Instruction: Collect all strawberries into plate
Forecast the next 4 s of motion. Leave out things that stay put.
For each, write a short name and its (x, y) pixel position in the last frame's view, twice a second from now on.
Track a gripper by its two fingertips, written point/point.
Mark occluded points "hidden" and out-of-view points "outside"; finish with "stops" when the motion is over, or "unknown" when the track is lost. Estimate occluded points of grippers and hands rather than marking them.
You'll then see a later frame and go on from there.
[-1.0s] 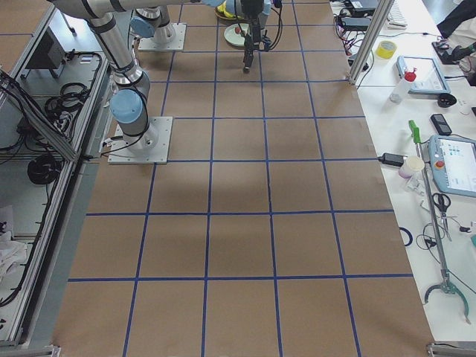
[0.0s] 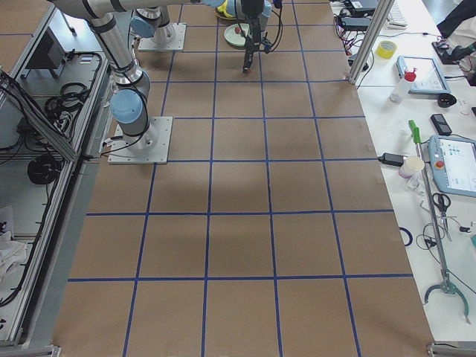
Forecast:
red strawberry: (245, 70) (243, 56) (240, 41) (238, 32) (237, 37) (236, 41) stops
robot's left gripper: (247, 69)/(247, 72) (257, 50)/(257, 53) (252, 30)/(252, 33) (244, 26)/(244, 30) (250, 11)/(251, 20) outside outside outside outside

